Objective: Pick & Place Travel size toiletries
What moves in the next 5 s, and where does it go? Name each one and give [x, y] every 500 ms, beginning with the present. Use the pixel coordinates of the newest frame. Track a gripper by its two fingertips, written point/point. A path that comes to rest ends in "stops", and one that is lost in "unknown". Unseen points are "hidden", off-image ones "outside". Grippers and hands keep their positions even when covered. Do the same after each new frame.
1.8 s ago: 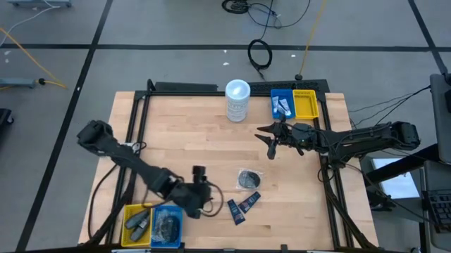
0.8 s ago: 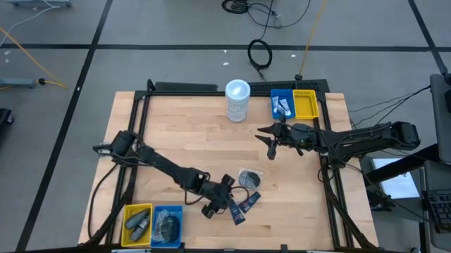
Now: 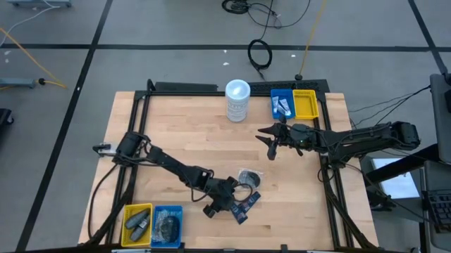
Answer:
navy blue tube: [237, 213] [238, 213] [237, 190] [236, 167] [235, 143] [237, 143] [237, 143] [242, 137] [246, 130] [266, 121] [289, 111]
robot's left gripper: [234, 201]/[228, 210] [232, 206]/[228, 210] [233, 199]/[230, 203] [229, 157]/[229, 162] [227, 142]/[228, 147] [229, 141]/[230, 146] [229, 141]/[230, 147] [228, 138]/[232, 149] stops
robot's right gripper: [256, 136]/[258, 131] [256, 136]/[258, 131] [256, 136]/[258, 131] [255, 139]/[256, 134] [252, 144]/[252, 139] [248, 144]/[248, 139] [246, 141]/[246, 141] [246, 142]/[246, 142] [252, 134]/[252, 134] [281, 113]/[281, 113] [304, 104]/[304, 104]

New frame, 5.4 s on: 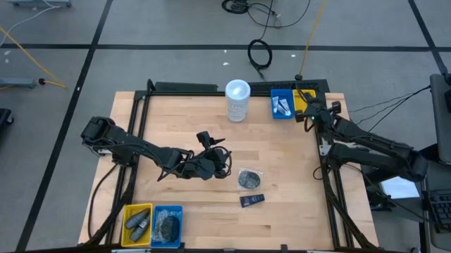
robot's left gripper: [226, 138]/[231, 150] [226, 138]/[231, 150] [227, 140]/[232, 152] [234, 152]/[236, 165] stops
robot's right gripper: [313, 101]/[313, 101] [311, 102]/[312, 102] [306, 103]/[310, 102] [280, 118]/[282, 116] [271, 158]/[271, 155] [270, 185]/[269, 179] [267, 201]/[264, 194] [261, 205]/[259, 198] [259, 206]/[257, 199] [258, 204]/[257, 195] [257, 203]/[255, 196]

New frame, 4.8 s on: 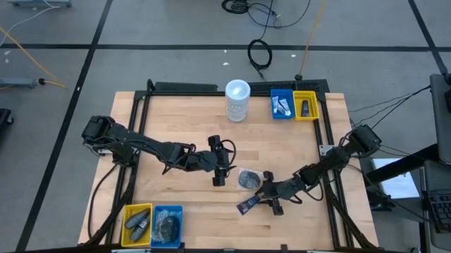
navy blue tube: [248, 204] [247, 204] [246, 203] [247, 202] [247, 202] [246, 203] [248, 205] [254, 179] [272, 136] [294, 112] [300, 108]
robot's right gripper: [257, 203]/[256, 195] [257, 203]/[256, 198] [257, 205]/[255, 194] [257, 204]/[255, 195] [256, 204]/[254, 196] [252, 207]/[250, 199] [252, 206]/[251, 201] [257, 186]/[257, 180] [274, 138]/[277, 133] [295, 115]/[300, 113] [306, 111]/[311, 110]

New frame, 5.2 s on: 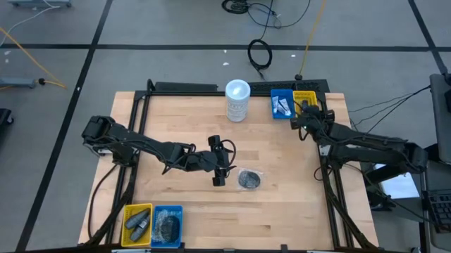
robot's left gripper: [234, 152]/[236, 165] [235, 154]/[236, 168] [238, 165]/[238, 178] [239, 171]/[239, 183] [240, 172]/[239, 184] [241, 175]/[241, 187] stops
robot's right gripper: [303, 110]/[311, 109] [298, 110]/[305, 108] [274, 129]/[278, 124] [269, 158]/[270, 152] [267, 174]/[266, 167] [265, 177]/[265, 170] [263, 178]/[263, 171] [260, 178]/[259, 171] [258, 178]/[258, 170] [260, 180]/[259, 173] [261, 181]/[260, 174]

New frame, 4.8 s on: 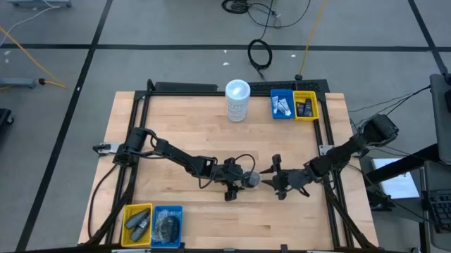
black disc in clear wrapper: [251, 179] [249, 179] [249, 174] [254, 154] [264, 125] [262, 130] [249, 159] [245, 166] [247, 167] [223, 181] [186, 214]
robot's left gripper: [242, 178]/[243, 189] [243, 178]/[243, 189] [243, 177]/[243, 188] [234, 156]/[237, 168] [231, 157]/[233, 170] [229, 154]/[233, 166] [235, 150]/[240, 163] [241, 160]/[243, 174] [243, 168]/[243, 169] [220, 179]/[220, 179] [179, 216]/[179, 217]
robot's right gripper: [261, 181]/[260, 174] [258, 182]/[257, 176] [258, 178]/[258, 178] [263, 158]/[263, 158] [276, 127]/[276, 127] [271, 131]/[271, 131] [262, 159]/[262, 159] [257, 165]/[257, 165] stops

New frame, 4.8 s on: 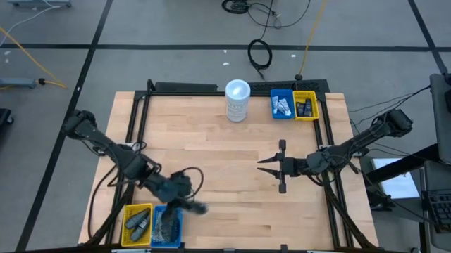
black disc in clear wrapper: [195, 207] [173, 223] [166, 224] stops
robot's left gripper: [192, 204]/[192, 205] [167, 224]/[168, 225] [161, 221]/[161, 221] [162, 227]/[163, 227] [163, 223]/[167, 227] [163, 221]/[168, 226] [181, 190]/[183, 198] [173, 157]/[176, 165] [172, 152]/[174, 160] [172, 152]/[173, 160] [171, 148]/[171, 156]
robot's right gripper: [257, 168]/[258, 163] [258, 168]/[258, 163] [258, 168]/[258, 164] [258, 168]/[258, 164] [258, 169]/[258, 164] [258, 169]/[258, 164] [258, 166]/[258, 163] [266, 152]/[267, 149] [278, 142]/[279, 139] [289, 137]/[289, 134] [288, 140]/[288, 137]

